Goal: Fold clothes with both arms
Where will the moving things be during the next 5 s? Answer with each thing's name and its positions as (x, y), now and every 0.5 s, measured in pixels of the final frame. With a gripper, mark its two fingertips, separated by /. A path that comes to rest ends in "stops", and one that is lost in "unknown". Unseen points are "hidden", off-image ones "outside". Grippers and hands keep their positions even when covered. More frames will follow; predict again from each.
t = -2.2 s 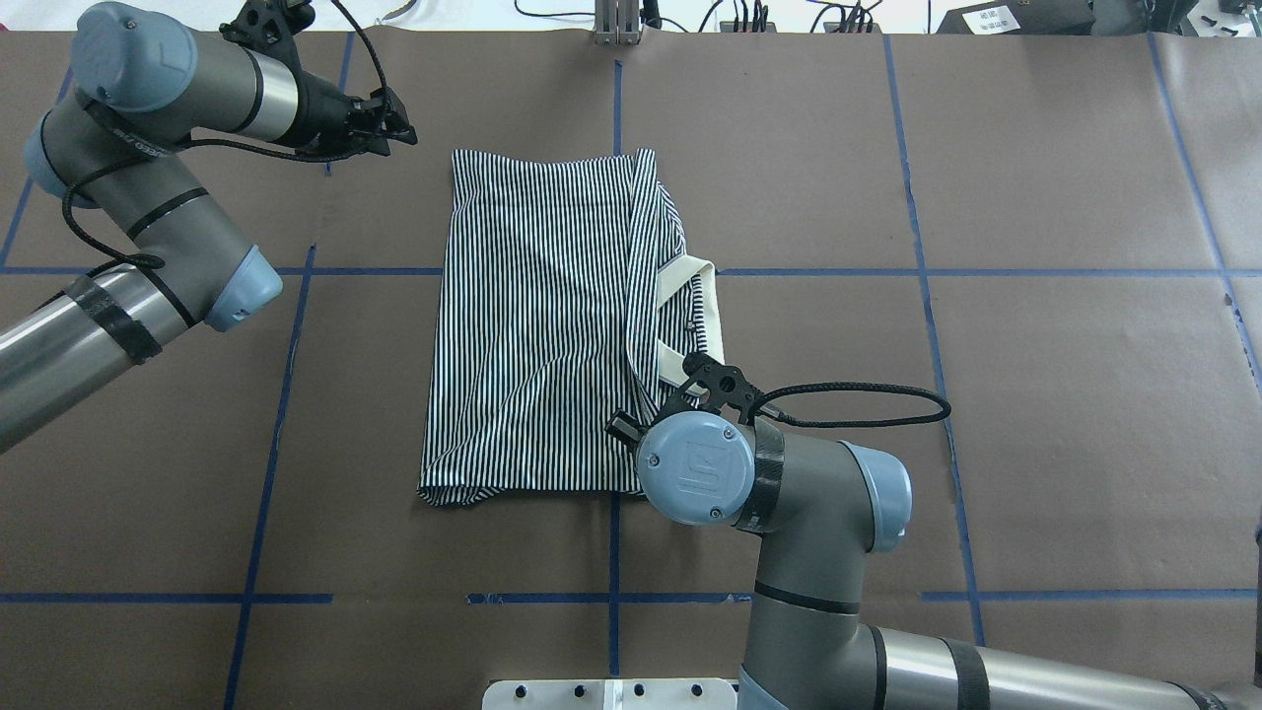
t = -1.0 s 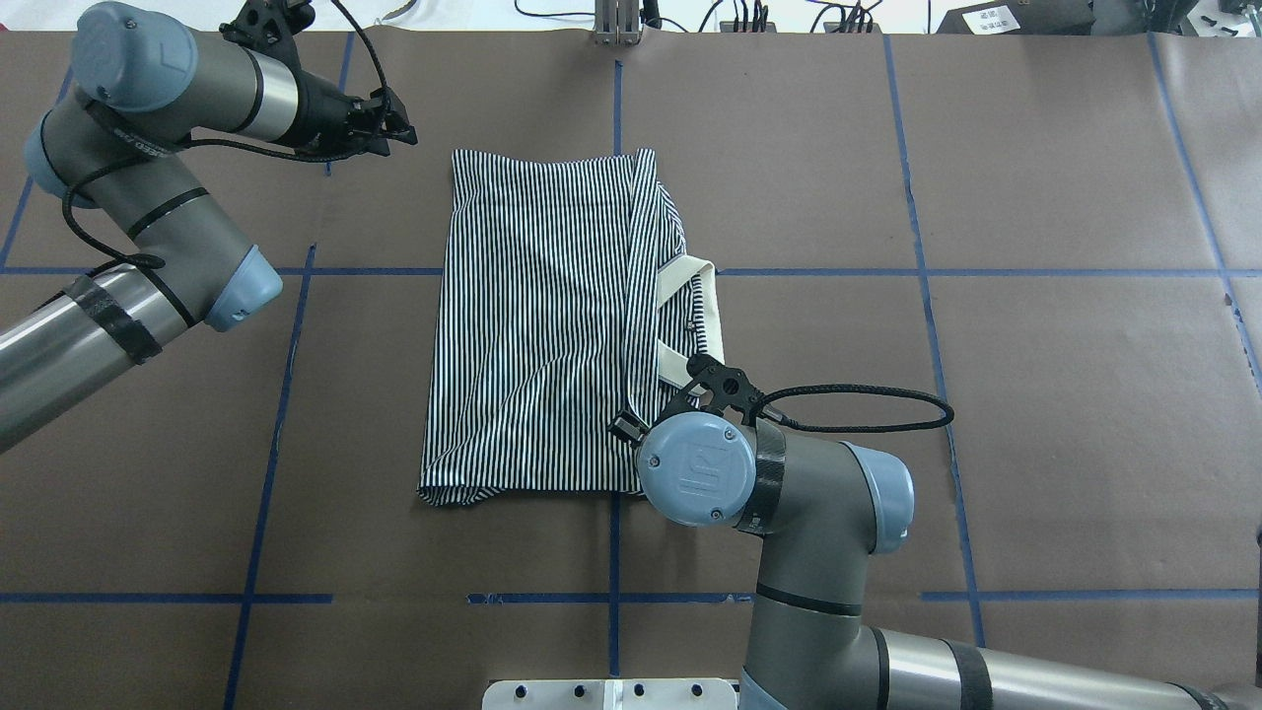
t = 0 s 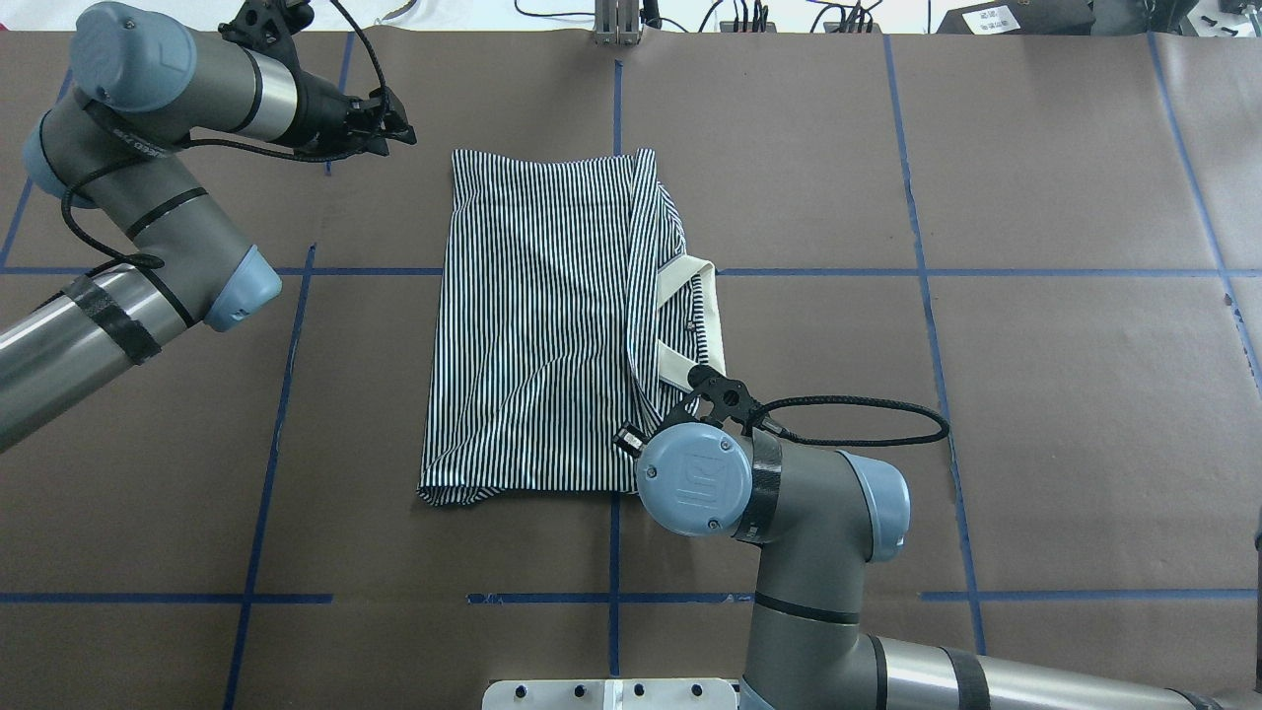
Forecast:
striped shirt with white collar: (562, 327) (562, 327) (564, 329) (579, 353) (589, 370) (590, 371) (590, 371) (590, 371) (591, 372) (606, 399) (618, 403)
robot's left gripper: (389, 149)/(414, 138) (388, 150)/(413, 139) (389, 150)/(414, 138) (412, 201)/(437, 182) (447, 373)/(474, 352) (443, 505)/(474, 484) (443, 545)/(475, 525) (457, 564)/(485, 546) (477, 548)/(478, 547) (481, 531)/(482, 530) (477, 516)/(477, 515)
robot's right gripper: (656, 461)/(670, 471) (658, 468)/(661, 469) (665, 463)/(667, 465) (689, 478)/(691, 480) (703, 499)/(706, 501) (704, 500)/(707, 502) (705, 499)/(707, 501) (705, 500)/(707, 502) (708, 502)/(711, 504) (714, 527)/(717, 529) (738, 482)/(741, 485)

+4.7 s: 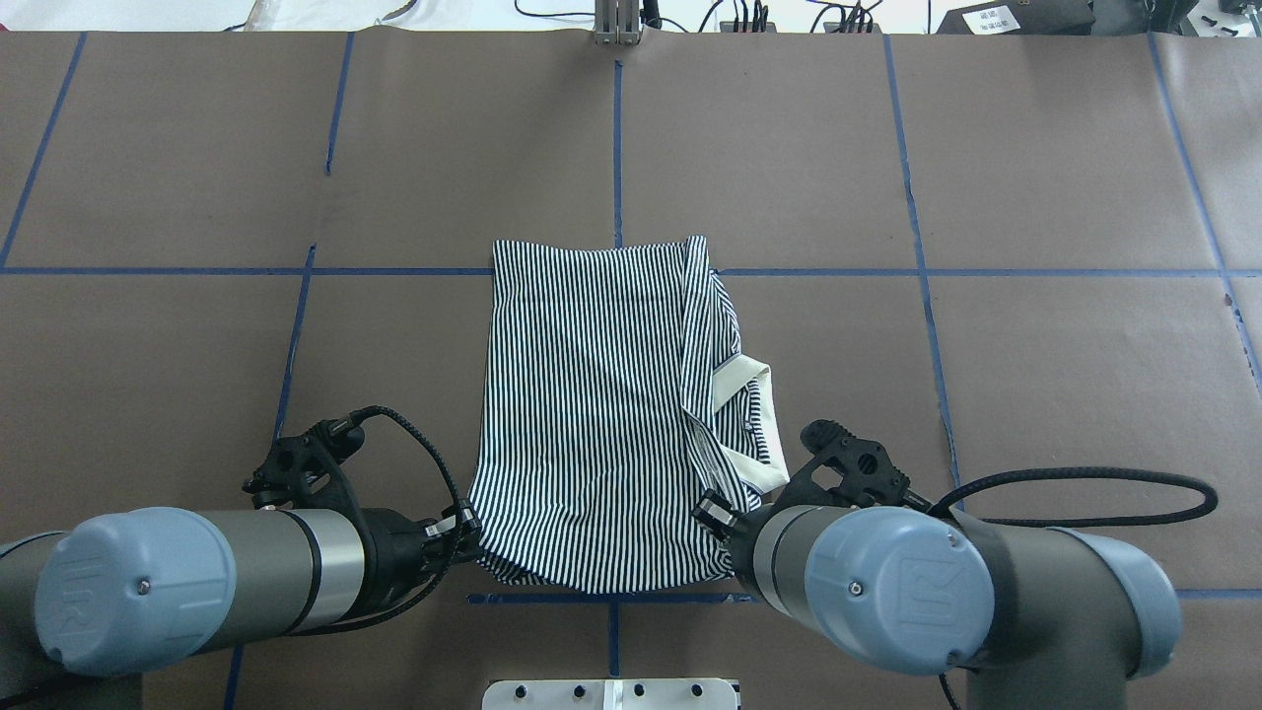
striped shirt with white collar: (617, 418) (618, 388) (619, 357) (619, 319) stops
robot's left gripper: (475, 542)/(476, 541) (499, 415)/(500, 415) (505, 281)/(506, 280) (486, 191)/(500, 186) (466, 160)/(491, 152) (335, 173)/(351, 172) (43, 110)/(60, 114) outside outside outside outside
robot's right gripper: (729, 536)/(731, 538) (734, 395)/(737, 397) (705, 265)/(707, 267) (695, 176)/(710, 191) (727, 128)/(780, 170) (876, 146)/(942, 170) (1147, 109)/(1222, 117) outside outside outside outside

